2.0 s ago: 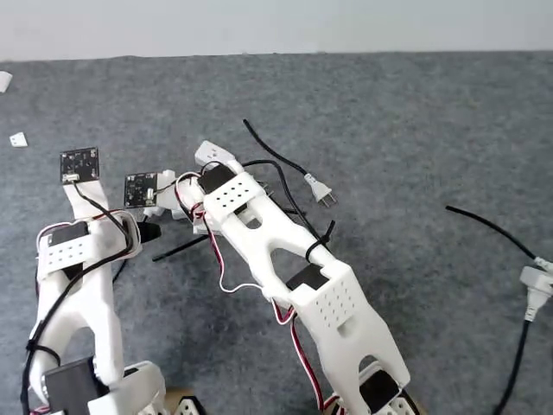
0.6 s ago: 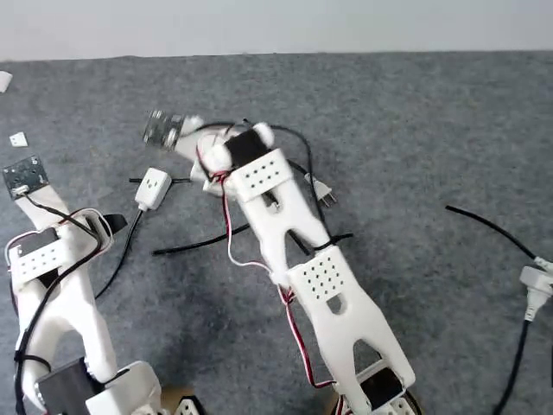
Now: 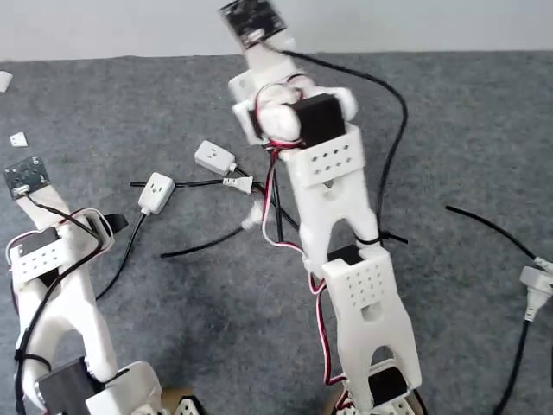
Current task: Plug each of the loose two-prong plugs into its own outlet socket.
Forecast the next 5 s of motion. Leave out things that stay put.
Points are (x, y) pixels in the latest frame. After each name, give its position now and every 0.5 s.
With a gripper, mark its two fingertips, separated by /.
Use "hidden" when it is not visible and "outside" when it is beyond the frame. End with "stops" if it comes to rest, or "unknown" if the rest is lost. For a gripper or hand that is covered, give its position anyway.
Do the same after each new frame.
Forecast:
white three-outlet socket with black cord: (276, 161) (284, 202) (277, 240) (260, 276) (250, 303) (256, 300) (262, 297) (262, 297) (262, 297) (262, 297) (250, 303)
white two-prong plug with black cord: (242, 228) (256, 241) (262, 246) stops
left gripper: (86, 239)/(127, 221) (89, 238)/(131, 220) (92, 237)/(133, 219) (94, 236)/(135, 218) (97, 234)/(139, 217) (105, 232)/(146, 217) (112, 229)/(154, 217) (161, 241)/(201, 236) (209, 252)/(248, 256) (229, 265)/(265, 270) (235, 276)/(268, 281)
right gripper: (263, 146)/(287, 140) (271, 188)/(296, 183) (264, 225)/(290, 223) (248, 261)/(273, 259) (237, 290)/(261, 285) (239, 300)/(263, 280) (241, 310)/(265, 275) (269, 287)/(291, 264) (296, 264)/(316, 253) (300, 262)/(318, 254) (301, 259)/(319, 253)

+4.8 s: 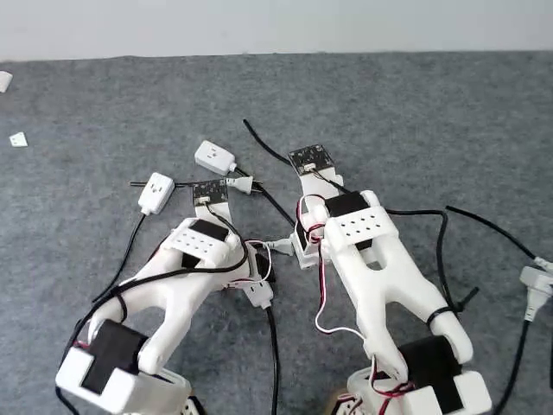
white three-outlet socket with black cord: (262, 297) (236, 307) (226, 297) (221, 294) (219, 289) stops
left gripper: (240, 273)/(276, 278) (227, 276)/(257, 280) (214, 265)/(245, 268) (210, 263)/(240, 265) (206, 261)/(250, 262) (192, 258)/(249, 250) (154, 252)/(209, 232) (149, 254)/(202, 230) stops
right gripper: (302, 260)/(320, 254) (301, 258)/(319, 252) (301, 258)/(319, 252) (296, 260)/(315, 252) (291, 264)/(308, 248) (280, 264)/(293, 242) (278, 260)/(286, 242) (277, 257)/(283, 244) (276, 257)/(281, 245) (275, 257)/(279, 245) (272, 257)/(276, 245)

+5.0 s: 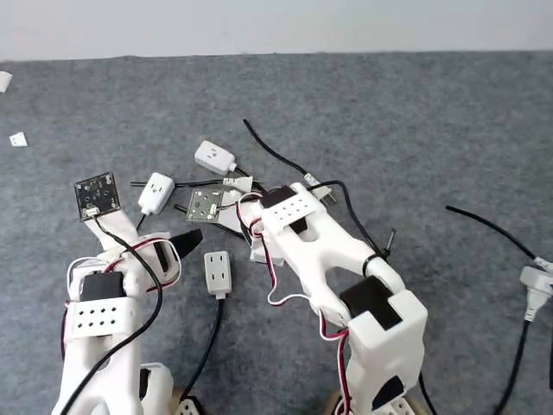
white two-prong plug with black cord: (258, 243) (254, 236) (249, 228) (247, 215) (250, 197) (237, 237) (232, 253) (232, 251) (233, 244) (235, 233) (239, 220)
left gripper: (149, 254)/(203, 231) (149, 254)/(203, 231) (149, 253)/(203, 231) (148, 251)/(202, 230) (146, 247)/(197, 231) (159, 251)/(204, 256) (178, 265)/(215, 295) (180, 283)/(215, 317) (185, 292)/(219, 328) (164, 268)/(208, 284) (126, 227)/(188, 210)
right gripper: (272, 257)/(276, 245) (266, 251)/(272, 240) (260, 246)/(267, 236) (255, 236)/(264, 228) (254, 222)/(265, 216) (243, 261)/(254, 252) (239, 273)/(249, 265) (239, 273)/(249, 265) (238, 269)/(248, 260) (234, 257)/(246, 250) (229, 242)/(242, 238)

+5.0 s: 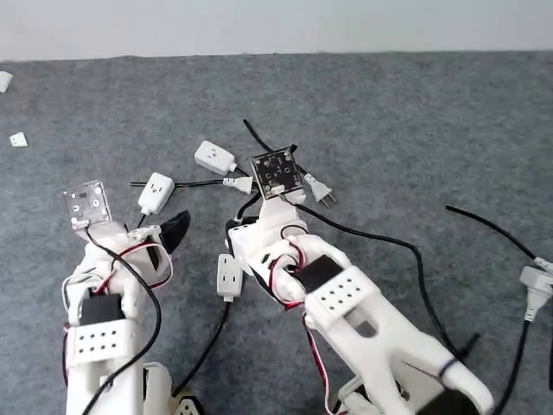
white two-prong plug with black cord: (239, 220) (234, 224) (230, 229) (228, 225) (228, 221) (233, 222) (233, 239) (228, 261) (230, 259) (233, 251) (234, 241)
left gripper: (126, 227)/(188, 210) (124, 223)/(187, 208) (122, 220)/(187, 207) (122, 220)/(187, 207) (125, 224)/(189, 211) (137, 234)/(197, 225) (159, 243)/(208, 247) (178, 250)/(216, 276) (183, 268)/(214, 304) (188, 286)/(213, 326) (188, 294)/(210, 333)
right gripper: (229, 242)/(242, 238) (227, 248)/(240, 243) (225, 253)/(238, 249) (224, 251)/(237, 246) (224, 248)/(237, 244) (229, 248)/(242, 244) (233, 263)/(245, 257) (234, 281)/(244, 273) (235, 279)/(246, 270) (235, 271)/(246, 262) (233, 262)/(244, 253)

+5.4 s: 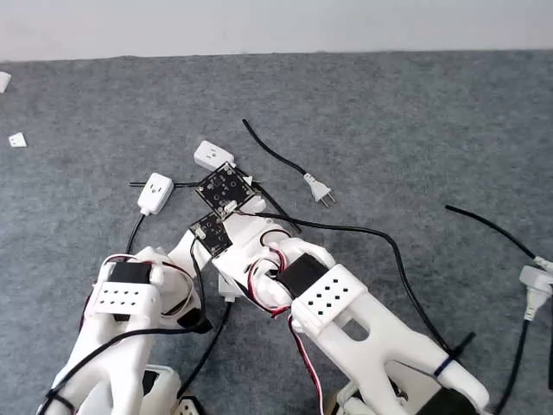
white three-outlet socket with black cord: (230, 291) (230, 291) (230, 291) (230, 291) (230, 291) (230, 291) (231, 295) (231, 299) (232, 300) (232, 300) (220, 296)
white two-prong plug with black cord: (232, 234) (233, 223) (234, 212) (236, 210) (239, 219) (237, 231) (237, 232) (237, 230) (263, 213) (292, 206) (298, 204)
left gripper: (186, 294)/(209, 331) (168, 272)/(203, 288) (151, 249)/(197, 244) (139, 235)/(192, 217) (135, 234)/(188, 215) (135, 233)/(188, 214) (141, 246)/(195, 232) (150, 261)/(205, 254) (170, 277)/(218, 279) (206, 280)/(249, 286) (208, 278)/(238, 282)
right gripper: (230, 256)/(240, 247) (227, 245)/(238, 238) (223, 233)/(236, 228) (223, 231)/(236, 227) (229, 242)/(242, 237) (230, 254)/(243, 250) (231, 256)/(244, 252) (233, 255)/(246, 251) (257, 238)/(270, 234) (284, 231)/(298, 229) (289, 230)/(303, 228)

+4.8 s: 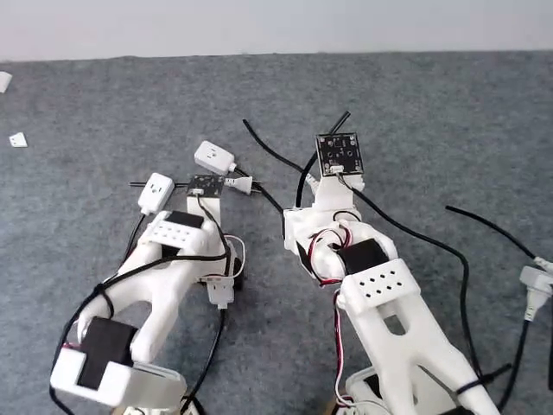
white three-outlet socket with black cord: (221, 298) (218, 293) (227, 263) (228, 259) stops
white two-prong plug with black cord: (298, 204) (298, 204) (298, 206) (298, 206) (298, 208) (285, 220) (258, 238) (256, 246) (253, 254) (250, 254) (241, 225)
left gripper: (208, 281)/(239, 286) (206, 272)/(237, 276) (215, 240)/(243, 240) (222, 238)/(265, 241) (221, 239)/(271, 244) (200, 245)/(237, 249) (179, 252)/(191, 255) (188, 269)/(198, 275) (196, 287)/(205, 294) (198, 293)/(206, 301) (175, 253)/(184, 252)
right gripper: (289, 230)/(303, 228) (289, 230)/(303, 228) (290, 232)/(304, 230) (290, 232)/(304, 230) (291, 234)/(305, 232) (280, 244)/(293, 239) (257, 257)/(269, 249) (254, 265)/(265, 256) (251, 272)/(261, 263) (246, 273)/(256, 264) (234, 243)/(246, 237)

